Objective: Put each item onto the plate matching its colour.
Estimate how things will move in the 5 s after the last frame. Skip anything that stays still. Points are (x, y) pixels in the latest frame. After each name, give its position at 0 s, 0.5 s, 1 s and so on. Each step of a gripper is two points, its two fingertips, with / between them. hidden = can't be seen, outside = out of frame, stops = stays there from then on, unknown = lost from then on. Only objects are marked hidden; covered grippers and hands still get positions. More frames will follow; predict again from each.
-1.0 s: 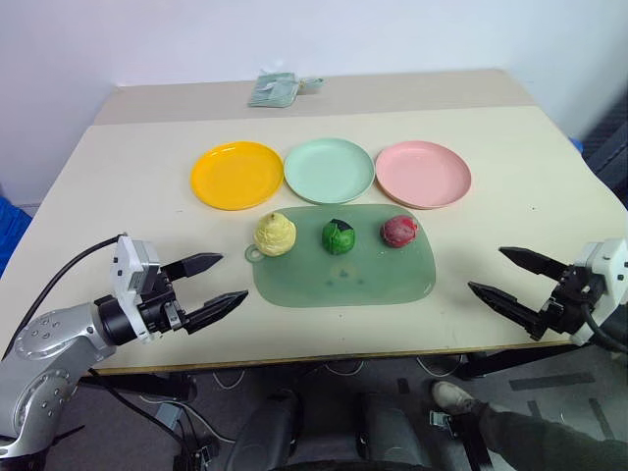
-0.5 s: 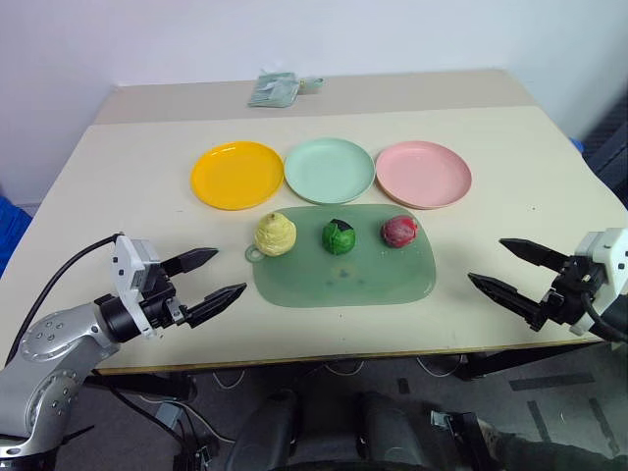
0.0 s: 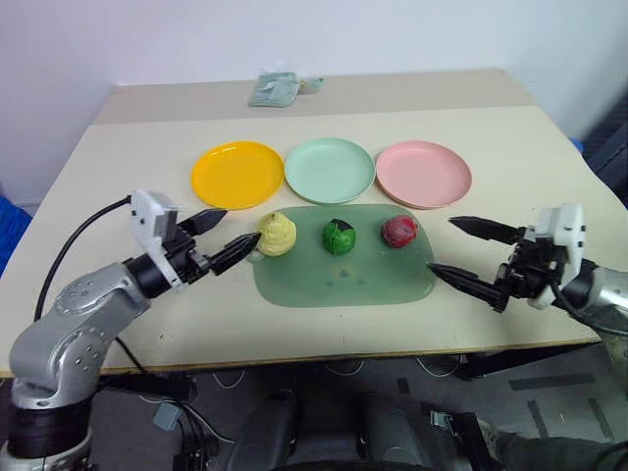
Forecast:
pale yellow pear: (275, 235) (273, 234) (259, 188) (241, 142) (251, 151) (262, 160) (268, 168) (268, 168) (267, 168) (263, 169) (256, 172)
green round vegetable: (339, 236) (339, 236) (343, 236) (345, 236) (345, 236) (345, 236) (346, 227) (346, 180) (342, 158) (347, 163) (351, 161)
left gripper: (228, 210)/(262, 234) (258, 219)/(293, 231) (246, 180)/(277, 186) (232, 145)/(260, 142) (268, 166)/(294, 177) (305, 188)/(328, 211) (335, 201)/(356, 229) (339, 163)/(361, 177) (332, 145)/(358, 150) (316, 141)/(352, 152) (267, 212)/(291, 242)
right gripper: (448, 220)/(426, 264) (414, 221)/(399, 270) (410, 212)/(391, 260) (406, 205)/(386, 254) (421, 219)/(397, 265) (436, 233)/(408, 276) (453, 245)/(422, 286) (451, 226)/(415, 266) (440, 211)/(401, 249) (433, 204)/(393, 238) (420, 208)/(386, 236)

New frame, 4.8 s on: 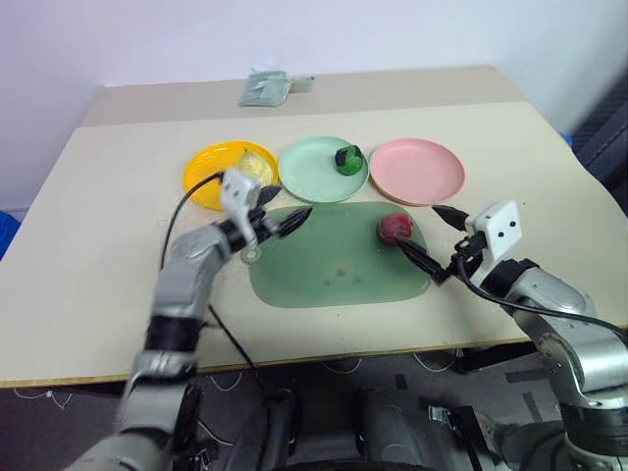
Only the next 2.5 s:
dark red round fruit: (394, 229) (392, 232) (397, 183) (412, 144) (418, 159) (423, 174)
left gripper: (283, 185)/(313, 207) (243, 251)/(257, 295) (241, 250)/(264, 292) (239, 240)/(269, 279) (227, 226)/(261, 259) (214, 212)/(253, 239)
right gripper: (432, 206)/(394, 235) (402, 211)/(373, 237) (410, 176)/(378, 193) (434, 146)/(398, 158) (459, 161)/(421, 179) (485, 176)/(443, 201)

